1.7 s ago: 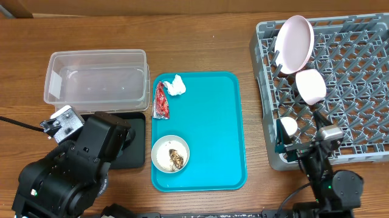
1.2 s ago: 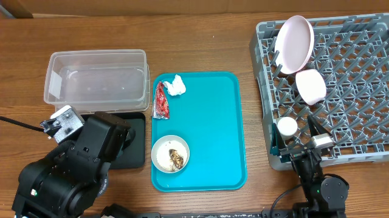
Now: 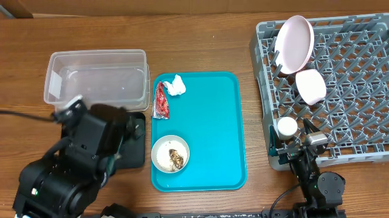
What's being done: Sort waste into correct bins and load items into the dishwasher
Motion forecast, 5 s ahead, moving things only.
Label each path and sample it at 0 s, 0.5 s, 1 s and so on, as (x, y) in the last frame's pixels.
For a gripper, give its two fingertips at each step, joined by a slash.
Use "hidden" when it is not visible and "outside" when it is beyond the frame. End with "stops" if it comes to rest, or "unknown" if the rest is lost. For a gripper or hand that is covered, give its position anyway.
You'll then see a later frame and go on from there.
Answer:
crumpled white napkin: (175, 86) hidden hidden hidden hidden hidden hidden (123, 75) hidden hidden (123, 75)
red wrapper: (160, 102) (160, 102) (160, 102) (160, 102) (160, 102) (160, 102) (160, 102) (160, 102) hidden hidden (105, 93)
robot's left gripper: (100, 138)/(133, 114) (160, 107)/(191, 97) (172, 90)/(194, 85) (170, 89)/(187, 86) (181, 85)/(181, 85) (137, 61)/(137, 61) (132, 72)/(156, 65) (155, 102)/(175, 100) (164, 110)/(164, 110) (158, 82)/(158, 82) (109, 85)/(128, 77)

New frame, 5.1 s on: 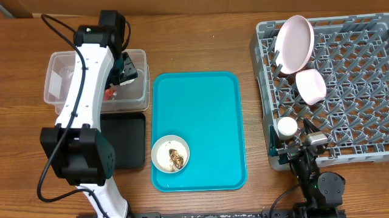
red wrapper: (105, 93) (97, 92) (91, 91) stops
light grey bowl: (170, 154) (170, 154) (170, 154) (170, 154) (170, 154) (170, 145) (163, 135) (145, 132) (129, 135) (119, 132) (110, 129)
brown food scrap: (176, 159) (176, 159) (176, 159) (176, 159) (176, 159) hidden hidden (149, 137) (129, 144) (114, 153) (99, 162)
white rice: (169, 155) (169, 155) (169, 155) (169, 155) (169, 155) (169, 147) (162, 137) (143, 134) (128, 140) (120, 147) (112, 153)
robot's left gripper: (111, 86)/(128, 79) (156, 103)/(176, 101) (182, 145)/(196, 144) (186, 152)/(195, 152) (186, 152)/(192, 152) (186, 151)/(186, 151) (184, 139)/(185, 139) (159, 125)/(159, 125) (138, 127)/(138, 127) (125, 129)/(125, 129) (114, 126)/(114, 125)

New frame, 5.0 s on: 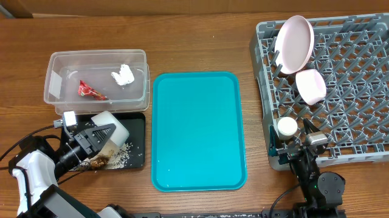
light grey bowl: (110, 129) (112, 127) (101, 131) (110, 127) (120, 122) (153, 97) (221, 50) (270, 49) (282, 56) (277, 64) (276, 66)
white rice: (112, 153) (113, 152) (108, 150) (106, 149) (104, 148) (101, 148) stops
robot's left gripper: (114, 126)/(114, 125) (116, 126)/(116, 126) (106, 130)/(106, 130) (102, 132)/(102, 132) (115, 131)/(115, 131) (141, 98)/(141, 98) (237, 56)/(237, 56) (285, 46)/(285, 46) (288, 55)/(288, 55) (277, 65)/(289, 59) (268, 67)/(284, 59)

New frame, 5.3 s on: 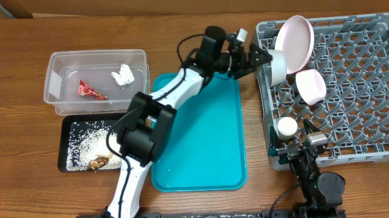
robot's left gripper: (254, 67)/(269, 57) (201, 69)/(228, 64) (141, 104)/(177, 106) (142, 103)/(178, 105) (140, 61)/(179, 75) (103, 94)/(143, 102) (103, 116)/(139, 120) (108, 123)/(140, 125) (114, 127)/(145, 129) stops

